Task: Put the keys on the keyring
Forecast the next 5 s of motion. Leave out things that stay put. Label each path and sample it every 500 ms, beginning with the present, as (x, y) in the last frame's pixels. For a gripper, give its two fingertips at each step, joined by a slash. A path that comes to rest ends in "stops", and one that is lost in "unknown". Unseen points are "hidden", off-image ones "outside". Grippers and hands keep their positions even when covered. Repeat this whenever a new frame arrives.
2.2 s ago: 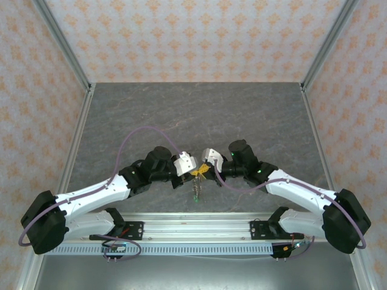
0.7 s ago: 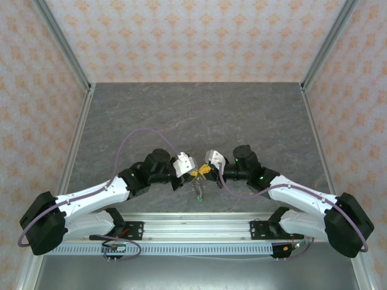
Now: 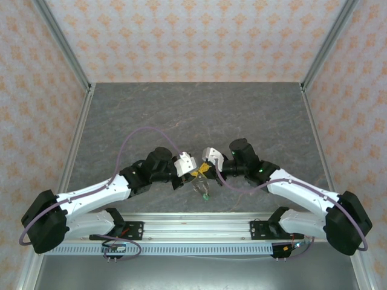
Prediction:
key with green tag: (206, 196) (204, 197) (203, 197) (198, 198) (202, 197) (205, 196) (203, 197) (195, 199) (198, 198) stops

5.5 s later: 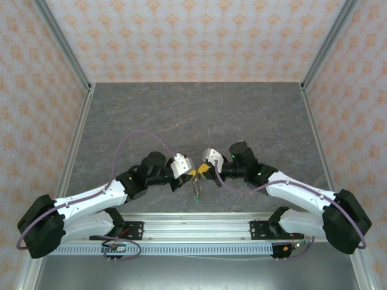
key with green tag: (197, 199) (192, 199) (196, 199) (199, 199) (201, 199) (199, 203) (200, 202) (202, 200) (203, 198) (196, 200) (201, 189)
robot's right gripper: (200, 170)/(200, 170) (199, 172)/(200, 170) (202, 170)/(203, 167) (198, 174)/(198, 174) (203, 166)/(203, 166) (200, 173)/(200, 173) (201, 166)/(201, 165) (203, 160)/(203, 158) (198, 169)/(199, 168) (195, 173)/(195, 172) (202, 161)/(203, 159)

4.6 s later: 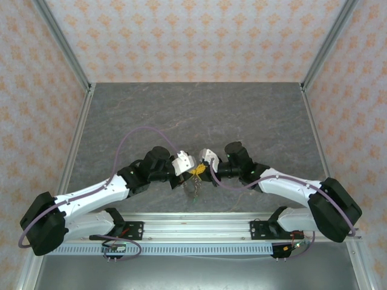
large metal keyring plate: (192, 179) (191, 175) (191, 170) (190, 173) (190, 176) (188, 182) (187, 180) (187, 181) (185, 175) (183, 167) (183, 166)
key with green tag: (194, 200) (203, 186) (198, 181) (193, 187) (189, 193) (184, 197) (184, 198) (185, 197) (182, 194) (177, 191) (177, 191)
robot's left gripper: (195, 171)/(195, 171) (190, 165)/(190, 165) (188, 161)/(188, 161) (201, 167)/(201, 167) (202, 169)/(203, 170) (202, 169)/(203, 171) (169, 149)/(173, 151) (146, 147)/(157, 148) (141, 146)/(156, 148) (141, 145)/(160, 146) (137, 143)/(158, 143)
robot's right gripper: (195, 173)/(195, 172) (205, 158)/(206, 157) (217, 151)/(218, 149) (224, 150)/(226, 148) (226, 149)/(229, 147) (229, 147)/(231, 146) (201, 168)/(203, 165) (182, 182)/(183, 180) (178, 169)/(179, 167) (186, 148)/(189, 145) (255, 126)/(268, 127)

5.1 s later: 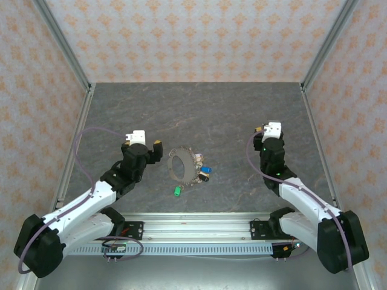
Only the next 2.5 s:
robot's left gripper: (135, 142)/(156, 142) (118, 139)/(140, 135) (114, 134)/(136, 130) (118, 135)/(138, 134) (122, 136)/(140, 136) (118, 135)/(139, 134)
robot's right gripper: (261, 128)/(274, 129) (264, 140)/(276, 141) (260, 140)/(272, 141) (262, 131)/(283, 136) stops

